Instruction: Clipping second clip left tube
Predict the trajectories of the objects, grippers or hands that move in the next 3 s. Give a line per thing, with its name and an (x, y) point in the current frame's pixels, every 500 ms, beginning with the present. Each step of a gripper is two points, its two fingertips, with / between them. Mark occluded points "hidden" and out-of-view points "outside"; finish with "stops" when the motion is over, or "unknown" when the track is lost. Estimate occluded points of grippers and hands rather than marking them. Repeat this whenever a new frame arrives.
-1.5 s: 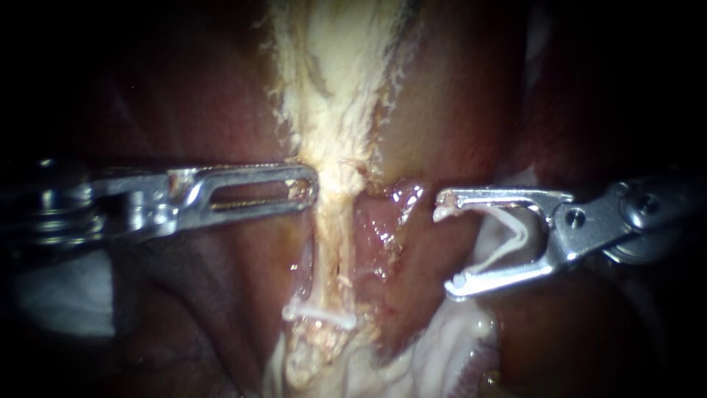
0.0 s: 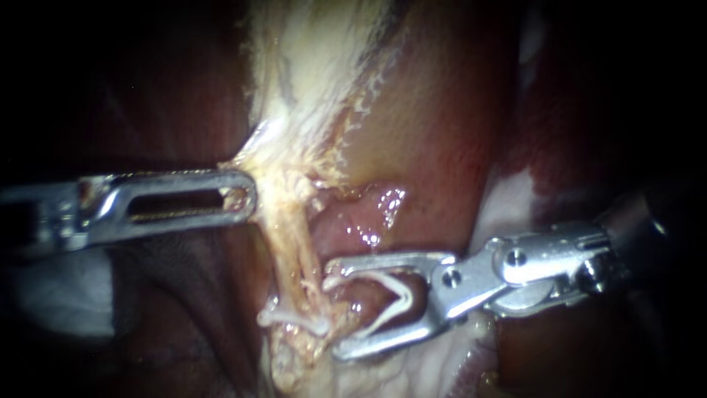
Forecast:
white plastic surgical clip: (373, 303) (352, 302) (331, 301) (310, 305) (291, 323) (278, 328) (283, 323)
pale tissue tube (cystic duct): (289, 266) (286, 270) (283, 274) (280, 277) stops
left gripper: (254, 190)/(256, 198) (255, 196)/(257, 204) (256, 202)/(258, 210) stops
right gripper: (328, 266)/(335, 353) (312, 266)/(314, 350) (297, 266)/(293, 348) (279, 271)/(272, 351) (255, 295)/(253, 366) (241, 324)/(237, 343) (244, 321)/(243, 339)

